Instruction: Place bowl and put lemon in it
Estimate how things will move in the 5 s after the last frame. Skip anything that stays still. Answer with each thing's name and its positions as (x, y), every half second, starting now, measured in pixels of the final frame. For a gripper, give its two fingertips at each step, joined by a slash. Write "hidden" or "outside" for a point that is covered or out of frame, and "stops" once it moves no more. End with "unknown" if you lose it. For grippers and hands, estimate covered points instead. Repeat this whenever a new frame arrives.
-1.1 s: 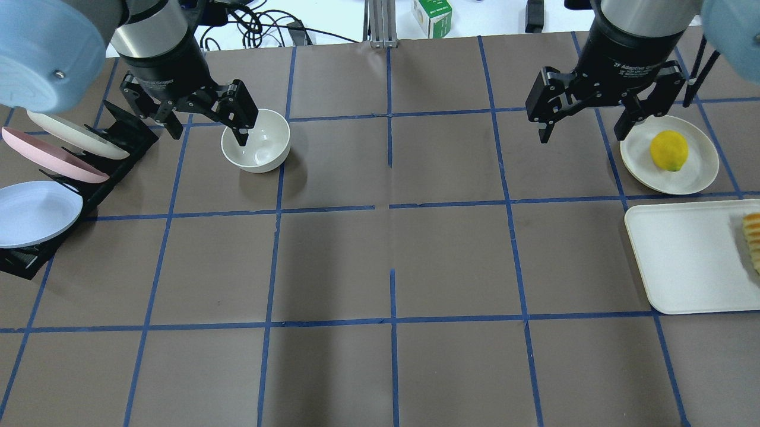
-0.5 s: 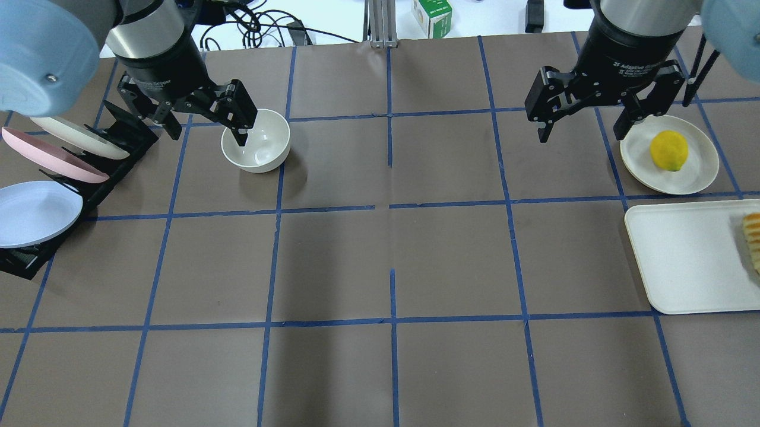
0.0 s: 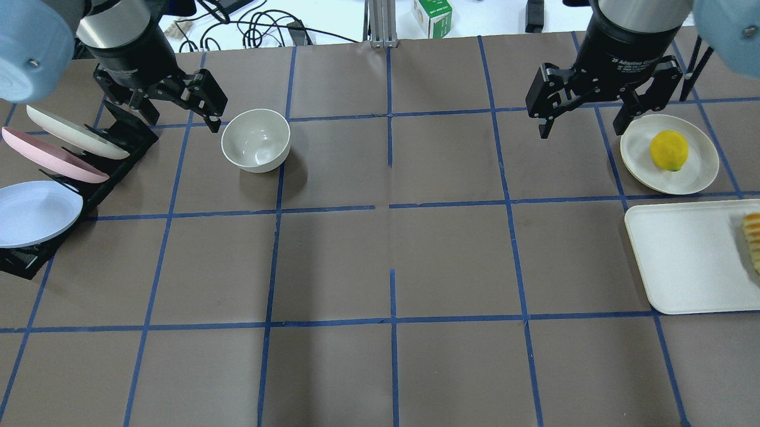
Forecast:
white bowl: (255, 140) (255, 140) (255, 140) (255, 140) (255, 140) (257, 139) (292, 148) (357, 169) (379, 183) (382, 188) (382, 190)
yellow lemon: (669, 151) (669, 151) (669, 151) (669, 151) (669, 151) (669, 151) (675, 146) (686, 136) (643, 125) (570, 127) (492, 133)
robot's left gripper: (160, 121)/(216, 128) (189, 122)/(232, 124) (198, 140)/(235, 140) (212, 147)/(246, 146) (228, 149)/(239, 148) (234, 146)/(234, 146) (262, 144)/(262, 144) (330, 176)/(330, 176) (352, 192)/(352, 192) (345, 187)/(357, 186) (277, 157)/(319, 153)
robot's right gripper: (545, 134)/(613, 131) (569, 116)/(632, 117) (631, 107)/(687, 105) (659, 121)/(707, 118) (656, 141)/(700, 138) (649, 153)/(691, 149) (657, 154)/(686, 153) (670, 141)/(702, 141) (624, 126)/(658, 129) (546, 125)/(582, 130) (474, 137)/(510, 140)

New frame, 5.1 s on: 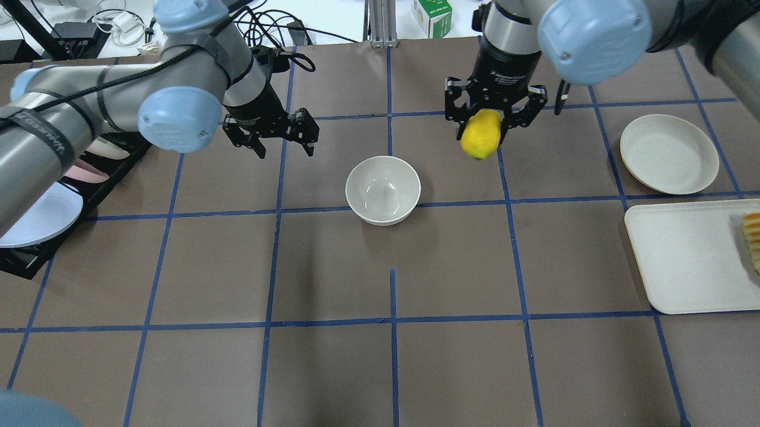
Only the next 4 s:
yellow lemon: (481, 134) (418, 143) (388, 169) (382, 181) (382, 189) (382, 194) stops
robot's left gripper: (268, 155)/(311, 152) (204, 145)/(258, 147) (190, 138)/(248, 139) stops
robot's right gripper: (463, 137)/(498, 141) (392, 146)/(424, 150) (373, 169)/(404, 172) (369, 182)/(398, 185) (371, 192)/(399, 195) (371, 197)/(399, 200) (370, 197)/(399, 200) (372, 173)/(416, 177) (457, 127)/(510, 138)

